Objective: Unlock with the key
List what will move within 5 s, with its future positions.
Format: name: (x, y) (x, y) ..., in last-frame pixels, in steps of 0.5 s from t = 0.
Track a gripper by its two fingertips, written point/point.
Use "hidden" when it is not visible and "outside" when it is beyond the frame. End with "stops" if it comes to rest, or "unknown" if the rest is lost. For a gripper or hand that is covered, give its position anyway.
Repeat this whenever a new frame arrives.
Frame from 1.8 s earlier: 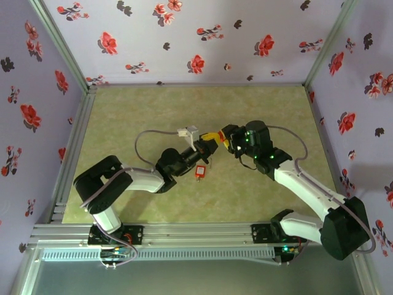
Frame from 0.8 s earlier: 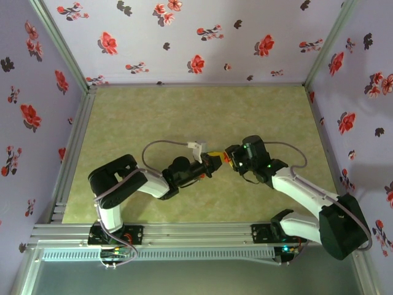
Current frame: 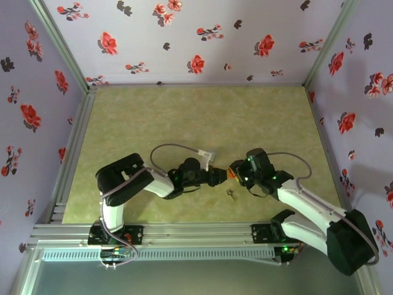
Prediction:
red padlock: (235, 171) (244, 178) (249, 182) stops
robot's left gripper: (225, 171)/(229, 172) (212, 169)/(219, 174) (183, 159)/(196, 165) (164, 160)/(180, 166) (161, 162)/(177, 168) (160, 163)/(176, 168) (160, 165)/(176, 170) (161, 165)/(177, 170) (167, 166)/(182, 171) stops
robot's right gripper: (231, 168)/(234, 174) (239, 174)/(246, 178) (241, 179)/(255, 183) (228, 184)/(238, 186) (224, 188)/(232, 190) (225, 191)/(234, 193) (228, 193)/(234, 194) (230, 190)/(231, 190) (231, 190)/(231, 190) (217, 182)/(224, 185) (216, 185)/(223, 189)

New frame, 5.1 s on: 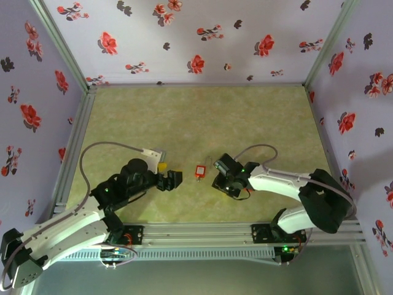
small metal keys on a ring: hidden hidden hidden hidden hidden (222, 178) (222, 178) (220, 173) (218, 162) (215, 152) (208, 152)
robot's left gripper: (167, 165)/(182, 171) (164, 166)/(180, 173) (163, 169)/(179, 176) (165, 169)/(180, 175) (165, 169)/(180, 175) (165, 169)/(180, 175) (165, 168)/(180, 175) (165, 168)/(180, 175) (167, 168)/(182, 173) (194, 158)/(202, 152) (208, 153)/(209, 142)
robot's right gripper: (217, 186)/(224, 190) (218, 184)/(222, 186) (225, 184)/(225, 184) (225, 178)/(231, 178) (221, 175)/(227, 176) (219, 175)/(225, 176) (219, 176)/(225, 177) (222, 177)/(223, 177) (222, 174)/(222, 174) (219, 153)/(219, 153) (210, 154)/(210, 154)

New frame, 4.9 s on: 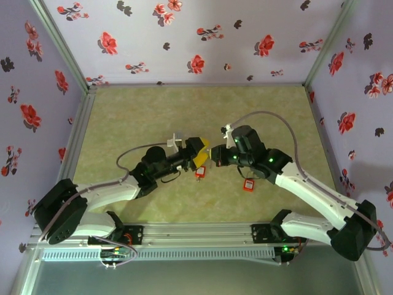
robot's left gripper: (208, 154)/(209, 143) (209, 153)/(210, 144) (208, 151)/(209, 149) (205, 146)/(205, 146) (203, 157)/(203, 157) (206, 157)/(206, 157) (209, 158)/(209, 158) (208, 155)/(212, 156) (210, 158)/(212, 158) (210, 158)/(211, 158) (206, 160)/(206, 160)
robot's right gripper: (211, 153)/(211, 153) (207, 156)/(207, 156) (206, 157)/(206, 157) (211, 151)/(223, 151) (215, 141)/(221, 144) (207, 147)/(209, 149) (207, 148)/(207, 148) (211, 145)/(211, 145) (212, 144)/(212, 144) (213, 145)/(213, 145) (218, 149)/(224, 154)

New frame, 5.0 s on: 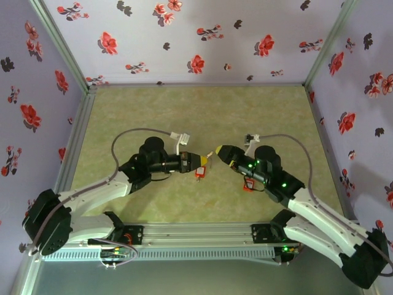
red padlock: (249, 182) (250, 183) (251, 183) (246, 176) (232, 158) (225, 151) (222, 149) (219, 150) (218, 150) stops
small metal keys on a ring: (209, 155) (206, 161) (204, 166) (203, 169) (205, 168) (209, 166) (212, 169) (213, 166) (212, 165) (211, 165) (209, 164)
robot's left gripper: (206, 160)/(207, 160) (201, 166)/(202, 166) (199, 169)/(199, 169) (200, 172)/(200, 172) (202, 172)/(203, 172) (209, 167)/(209, 168) (213, 171)/(213, 172) (213, 169)/(214, 169) (213, 168)/(214, 168) (211, 167)/(211, 167) (210, 167)/(211, 167)
robot's right gripper: (218, 149)/(223, 154) (247, 183)/(262, 190) (245, 181)/(257, 186) (248, 182)/(255, 185) (231, 157)/(237, 161) (221, 148)/(226, 152) (220, 146)/(225, 150) (217, 148)/(223, 151) (215, 148)/(221, 151) stops

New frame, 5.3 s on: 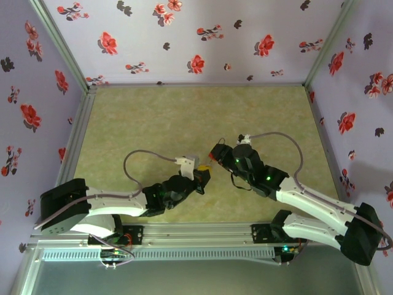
red padlock: (216, 152) (214, 153) (213, 155) (217, 162) (220, 168) (225, 176) (217, 178) (211, 180) (207, 180) stops
small metal keys on a ring: (209, 164) (207, 163) (207, 163) hidden (214, 177) (222, 187) (219, 191) (217, 194) (213, 195) (209, 195) (212, 196)
robot's left gripper: (209, 167)/(210, 167) (209, 165)/(210, 165) (210, 164)/(211, 164) (213, 171)/(214, 172) (215, 177)/(216, 178) (193, 162)/(210, 178) (186, 158)/(201, 159) (199, 164)/(210, 162) (211, 169)/(212, 169) (203, 162)/(203, 162) (183, 154)/(196, 152)
robot's right gripper: (213, 149)/(218, 153) (212, 149)/(216, 153) (210, 152)/(214, 156) (214, 159)/(218, 163) (216, 166)/(221, 171) (221, 174)/(228, 177) (214, 174)/(221, 174) (209, 181)/(216, 178) (207, 182)/(213, 179) (201, 182)/(207, 179) (208, 187)/(215, 184)

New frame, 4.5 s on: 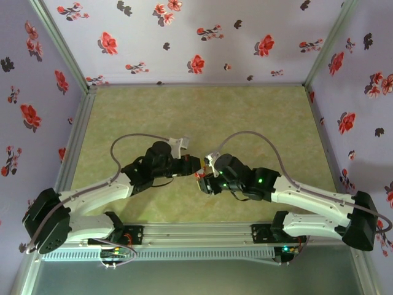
red padlock: (203, 180) (206, 181) (208, 183) (206, 182) (201, 179) (200, 180) (206, 180) (212, 179) (216, 178) (217, 177) (220, 175)
small metal keys on a ring: (209, 195) (212, 196) (215, 198) (212, 196) (204, 192) (202, 192) hidden hidden hidden (216, 189) (218, 188)
robot's left gripper: (203, 162)/(203, 162) (183, 154)/(196, 152) (198, 164)/(209, 165) (209, 170)/(211, 170) (207, 162)/(207, 162) (203, 164)/(204, 164) (211, 164)/(211, 164) (218, 167)/(219, 167) (220, 167)/(221, 167) (224, 164)/(225, 165) (231, 161)/(232, 161)
robot's right gripper: (201, 182)/(207, 179) (208, 187)/(215, 184) (208, 187)/(214, 184) (207, 186)/(213, 181) (210, 175)/(226, 166) (212, 177)/(229, 170) (203, 188)/(217, 182) (212, 185)/(221, 183) (213, 182)/(218, 182) (217, 179)/(220, 179) (223, 174)/(225, 175)

